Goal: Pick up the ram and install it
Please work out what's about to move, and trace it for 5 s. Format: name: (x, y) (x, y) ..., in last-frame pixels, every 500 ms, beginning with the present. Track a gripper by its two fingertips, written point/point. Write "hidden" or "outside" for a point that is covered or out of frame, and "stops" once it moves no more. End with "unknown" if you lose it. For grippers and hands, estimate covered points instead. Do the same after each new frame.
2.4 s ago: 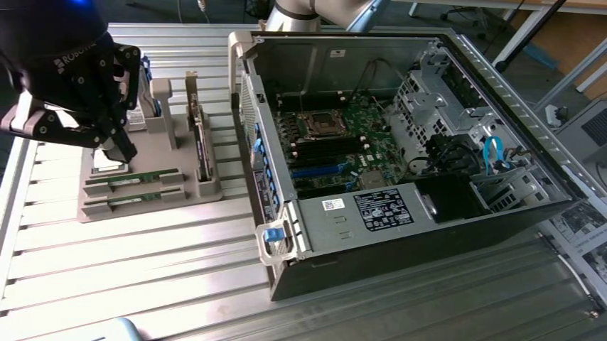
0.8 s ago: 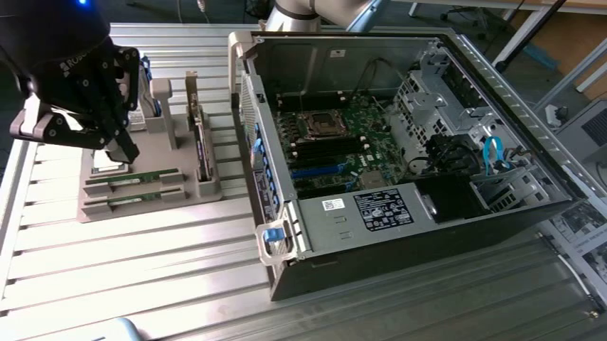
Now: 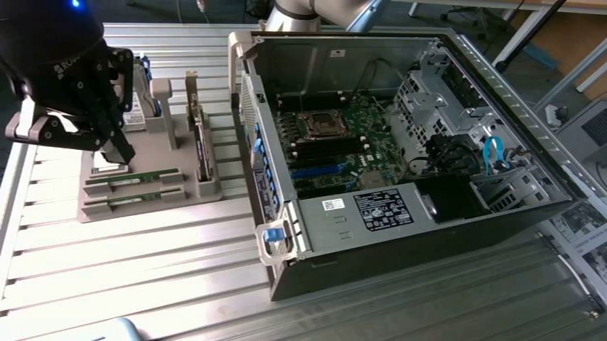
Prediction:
gripper: (125, 158)/(125, 158) (124, 158)/(123, 158) (124, 158)/(123, 158) (122, 158)/(121, 158) (119, 157)/(119, 157) (116, 156)/(116, 156) (111, 156)/(110, 156) (105, 155)/(105, 155) (105, 153)/(105, 154) (106, 144)/(106, 145) (106, 143)/(106, 144)

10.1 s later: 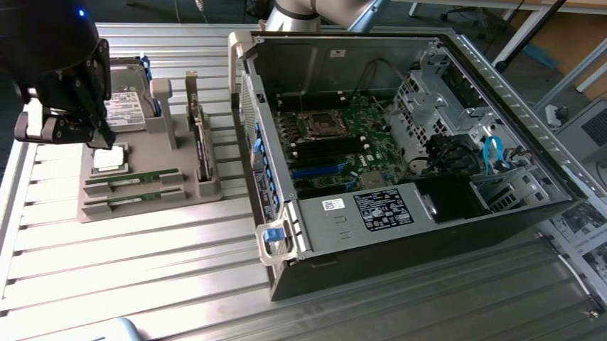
gripper: (105, 143)/(105, 143) (105, 142)/(105, 143) (105, 142)/(105, 143) (105, 142)/(105, 143) (105, 142)/(105, 143) (107, 137)/(103, 148) (108, 133)/(102, 152) stops

